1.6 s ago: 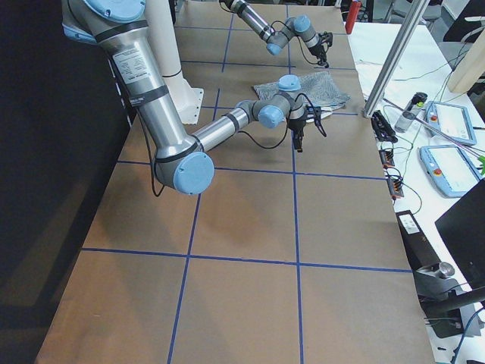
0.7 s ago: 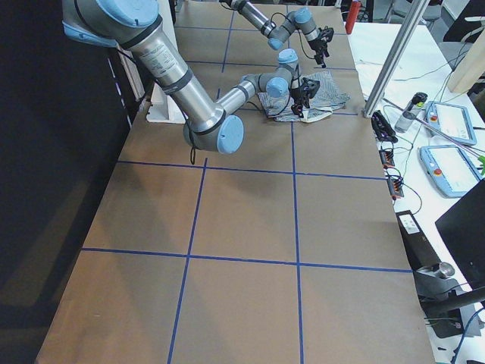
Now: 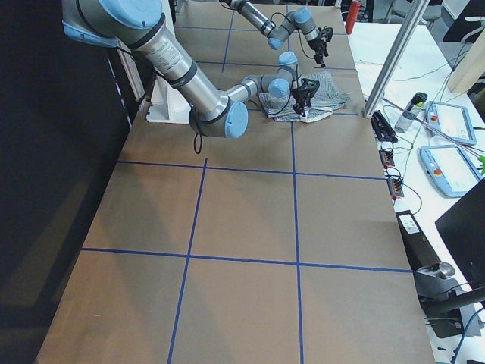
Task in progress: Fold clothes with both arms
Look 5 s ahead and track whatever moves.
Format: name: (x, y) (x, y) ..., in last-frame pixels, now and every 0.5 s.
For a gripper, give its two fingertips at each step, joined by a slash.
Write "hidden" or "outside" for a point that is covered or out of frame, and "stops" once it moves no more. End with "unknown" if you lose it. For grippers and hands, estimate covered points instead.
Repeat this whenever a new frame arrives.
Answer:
striped shirt with white collar: (303, 96) (304, 97) (305, 98) (303, 103) (300, 108) (298, 113) stops
robot's right gripper: (309, 109)/(304, 118) (307, 114)/(302, 122) (305, 119)/(304, 121) (305, 118)/(304, 119) (292, 127)/(291, 128) (285, 132)/(285, 133) (284, 134)/(283, 137) (281, 125)/(276, 138) (261, 115)/(259, 126) (252, 116)/(254, 123) (250, 118)/(252, 123)

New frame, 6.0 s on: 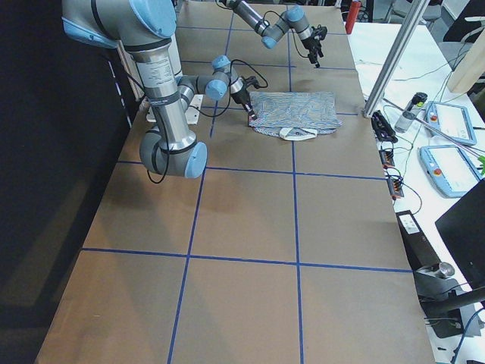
robot's left gripper: (321, 60)/(318, 70) (320, 62)/(316, 72) (319, 63)/(316, 72) (319, 63)/(316, 72) (310, 67)/(307, 74) (279, 72)/(278, 76) (255, 89)/(258, 90) (250, 93)/(253, 94) stops
robot's right gripper: (256, 119)/(256, 120) (254, 127)/(254, 127) (247, 133)/(247, 133) (247, 119)/(248, 129) (249, 108)/(250, 122) (251, 108)/(247, 124) (254, 109)/(247, 125) stops

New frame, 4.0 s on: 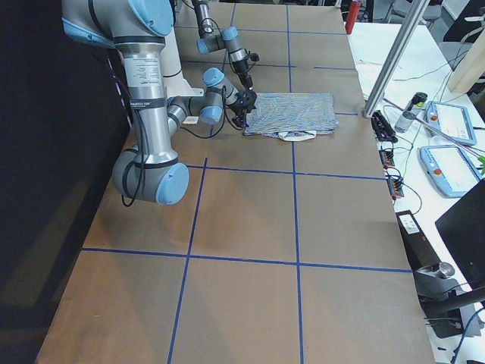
robot's right gripper: (255, 110)/(248, 126) (255, 110)/(248, 126) (255, 111)/(248, 127) (257, 111)/(250, 124) (257, 119)/(249, 129) (256, 123)/(248, 132) (257, 127)/(248, 135) stops

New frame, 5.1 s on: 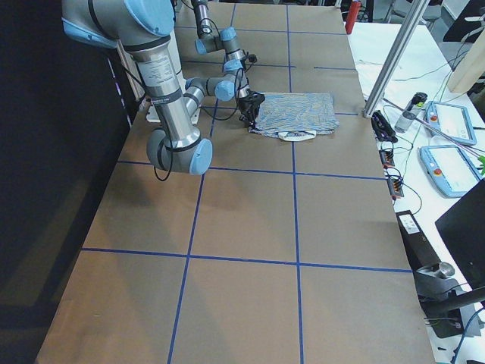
striped shirt with white collar: (293, 115) (279, 109) (262, 105) (258, 106) (265, 106) (269, 106) stops
robot's left gripper: (248, 96)/(248, 96) (241, 75)/(241, 75) (234, 61)/(234, 61) (254, 65)/(254, 65) (278, 74)/(278, 74) (288, 80)/(289, 80) (290, 82)/(290, 83) (294, 72)/(294, 79) (297, 67)/(296, 75) (307, 52)/(303, 61) (312, 43)/(308, 52)
robot's right gripper: (255, 127)/(255, 128) (248, 111)/(247, 112) (236, 100)/(236, 100) (256, 101)/(256, 101) (271, 106)/(271, 106) (281, 112)/(281, 112) (287, 115)/(286, 116) (292, 106)/(287, 113) (282, 95)/(275, 105) (262, 92)/(257, 101) (256, 93)/(253, 99)

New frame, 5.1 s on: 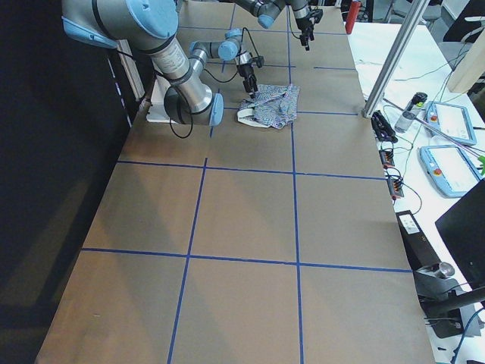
robot's right gripper: (256, 92)/(253, 99) (251, 94)/(252, 97) (247, 98)/(248, 100) (247, 100)/(248, 102) (248, 101)/(248, 102) (256, 101)/(256, 101) (282, 101)/(282, 101) (298, 113)/(298, 113) (301, 113)/(301, 114) (305, 104)/(308, 110) (307, 120)/(312, 130)

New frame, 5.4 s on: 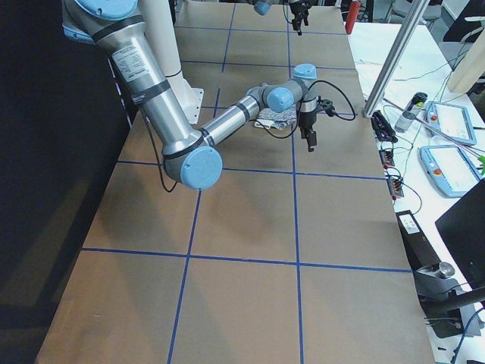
robot's left gripper: (307, 21)/(300, 30) (294, 7)/(288, 14) (285, 3)/(282, 11) outside/(275, 2) outside stops
robot's right gripper: (301, 151)/(308, 164) (278, 196)/(283, 214) (260, 219)/(258, 240) (249, 226)/(243, 251) (236, 236)/(232, 262) (232, 240)/(228, 266) stops

